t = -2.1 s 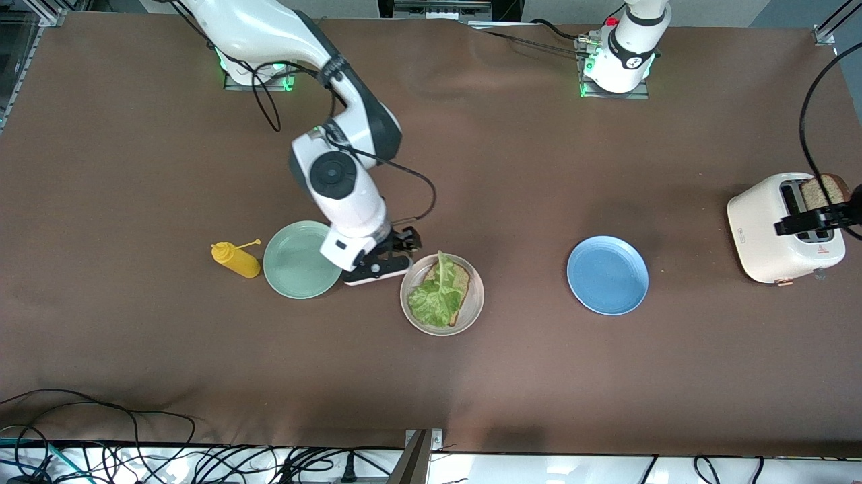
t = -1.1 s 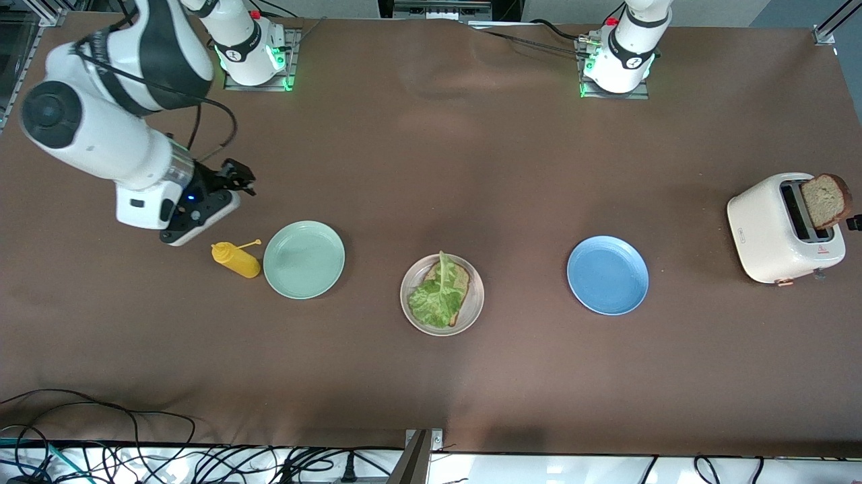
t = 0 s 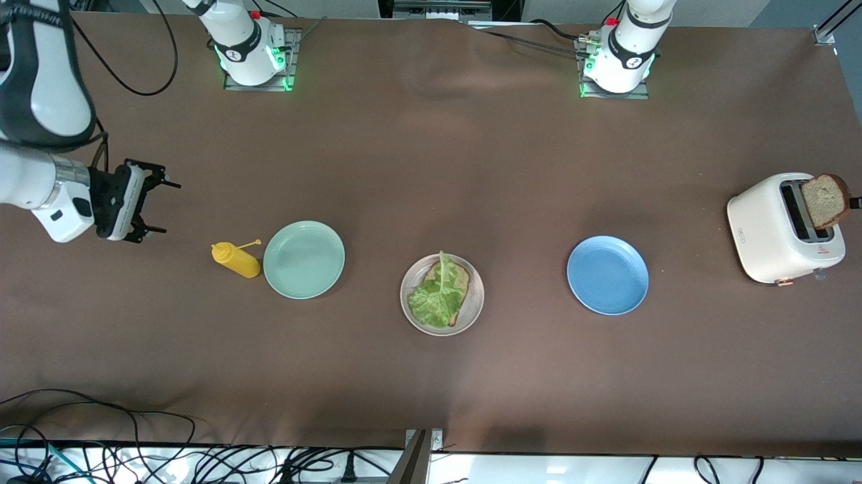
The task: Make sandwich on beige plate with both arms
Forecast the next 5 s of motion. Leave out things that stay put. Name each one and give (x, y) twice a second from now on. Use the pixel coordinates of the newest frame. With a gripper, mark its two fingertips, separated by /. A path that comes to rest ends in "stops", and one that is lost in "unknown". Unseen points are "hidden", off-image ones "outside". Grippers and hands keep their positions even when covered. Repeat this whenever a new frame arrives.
yellow mustard bottle: (236, 259) (236, 259) (236, 259) (236, 259) (236, 259) (237, 258) (234, 257) (216, 255) (284, 255) (341, 248) (366, 236)
slice of toast: (824, 200) (824, 200) (824, 200) (824, 200) (822, 202) (833, 202) (860, 190) (860, 179) (830, 184) (802, 200) (796, 205)
robot's left gripper: (854, 204)/outside (832, 203)/outside (825, 200)/(860, 198) (826, 200)/(848, 198) (832, 200)/(837, 200) (854, 197)/(859, 197) outside outside outside (823, 184)/(828, 184) (818, 190)/(823, 190)
robot's right gripper: (162, 228)/(176, 188) (180, 244)/(185, 205) (200, 264)/(203, 226) (221, 274)/(223, 238) (244, 275)/(245, 241) (255, 275)/(256, 243) (260, 268)/(260, 255) (234, 265)/(234, 254) (269, 264)/(271, 255) (314, 248)/(317, 239) (343, 243)/(346, 235)

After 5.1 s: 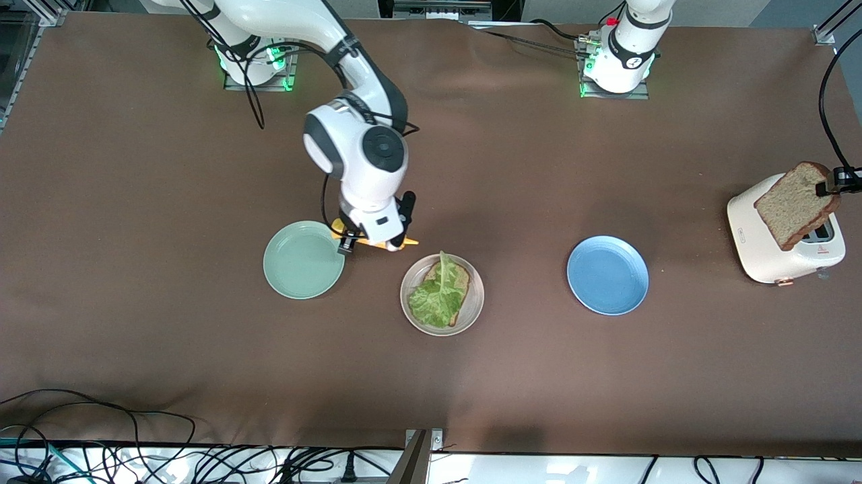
yellow mustard bottle: (368, 235) (378, 248) (370, 259) (370, 261) (365, 264) (334, 259) (304, 245) (253, 237) (223, 235) (229, 238) (235, 242)
slice of toast: (796, 206) (795, 206) (795, 206) (795, 206) (792, 207) (743, 211) (653, 213) (564, 239) (496, 266) (452, 285) (430, 292)
robot's left gripper: (818, 190)/(823, 190) (817, 191)/(821, 191) (816, 191)/(821, 191) (816, 191)/(820, 191) (815, 191)/(820, 191) (772, 197)/(776, 197) (666, 196)/(670, 195) (566, 233)/(569, 232) (501, 256)/(503, 254) (453, 279)/(455, 277) (437, 280)/(439, 278)
robot's right gripper: (346, 244)/(349, 236) (350, 256)/(353, 249) (339, 268)/(341, 261) (342, 268)/(344, 261) (339, 271)/(341, 264) (307, 264)/(312, 256) (282, 240)/(286, 231) (242, 237)/(243, 227) (229, 238)/(227, 229) (248, 242)/(245, 234) (257, 248)/(255, 240)

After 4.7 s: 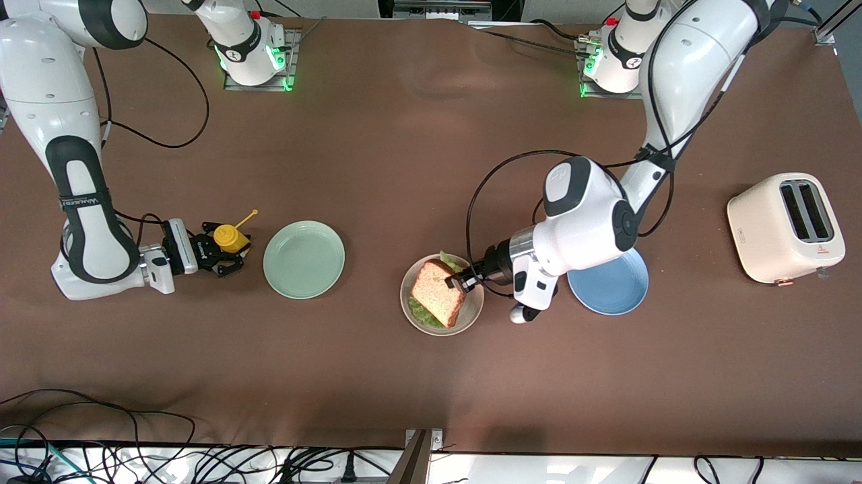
robot's left gripper: (446, 282)/(448, 280) (438, 281)/(440, 280) (437, 287)/(439, 285) (436, 291)/(439, 289) (437, 289)/(439, 287) (445, 281)/(447, 280) (442, 283)/(453, 275) (444, 291)/(468, 271) (450, 280)/(476, 260) (502, 276)/(534, 259) (590, 249)/(628, 234)
robot's right gripper: (252, 244)/(249, 237) (260, 249)/(258, 242) (264, 252)/(260, 242) (257, 261)/(246, 230) (230, 257)/(220, 225) (192, 267)/(182, 233) (122, 255)/(127, 213) (102, 224)/(128, 188) (97, 198)/(138, 178) (117, 185)/(165, 174) (112, 184)/(163, 173)

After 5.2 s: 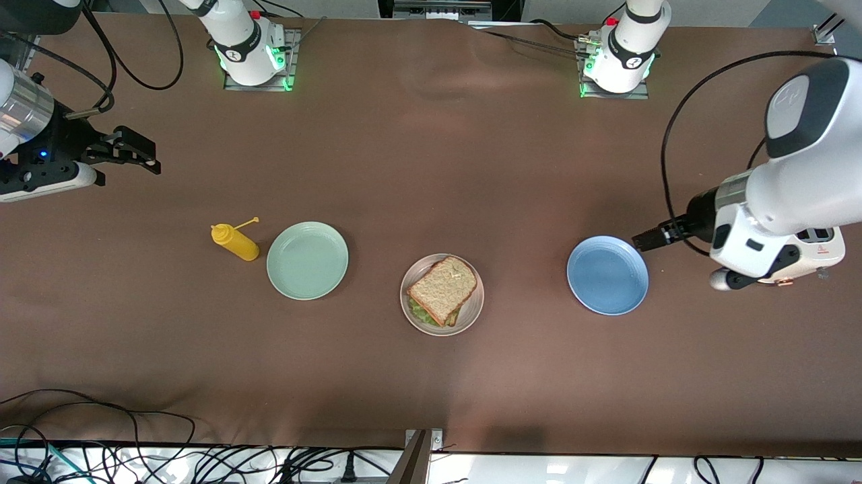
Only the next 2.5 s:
robot's left gripper: (633, 241)/(674, 224) (695, 240)/(743, 230) (719, 235)/(769, 229) (725, 235)/(775, 230) (722, 233)/(774, 229) (713, 229)/(760, 226)
robot's right gripper: (104, 180)/(156, 170) (104, 173)/(156, 162) (90, 167)/(145, 161) (55, 149)/(113, 149) (49, 144)/(108, 145) (49, 145)/(108, 145)

